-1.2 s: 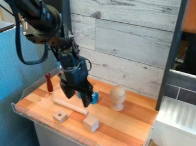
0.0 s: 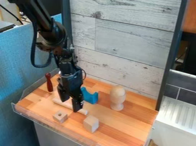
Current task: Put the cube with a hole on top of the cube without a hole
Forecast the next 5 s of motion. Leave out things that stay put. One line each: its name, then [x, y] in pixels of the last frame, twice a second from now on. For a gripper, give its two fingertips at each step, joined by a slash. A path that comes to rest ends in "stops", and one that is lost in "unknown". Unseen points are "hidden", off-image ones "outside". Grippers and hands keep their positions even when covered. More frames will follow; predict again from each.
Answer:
wooden cube with a hole: [60, 117] [60, 117] [60, 117] [60, 117] [60, 117] [60, 117] [60, 116] [62, 113] [70, 109] [79, 108] [85, 111]
black robot gripper: [64, 101]/[75, 112] [58, 104]/[68, 116] [55, 107]/[65, 118] [54, 108]/[63, 119] [53, 108]/[63, 119] [53, 110]/[62, 121] [54, 113]/[61, 123] [57, 111]/[64, 119] [64, 107]/[71, 115] [73, 105]/[81, 113] [79, 109]/[88, 117]

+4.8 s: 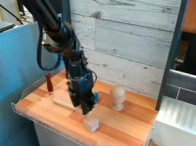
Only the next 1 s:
wooden cube with a hole: [83, 109] [88, 114] [91, 118]
black robot gripper: [76, 107]/[85, 115] [82, 111]/[91, 119] [84, 115]/[94, 123]

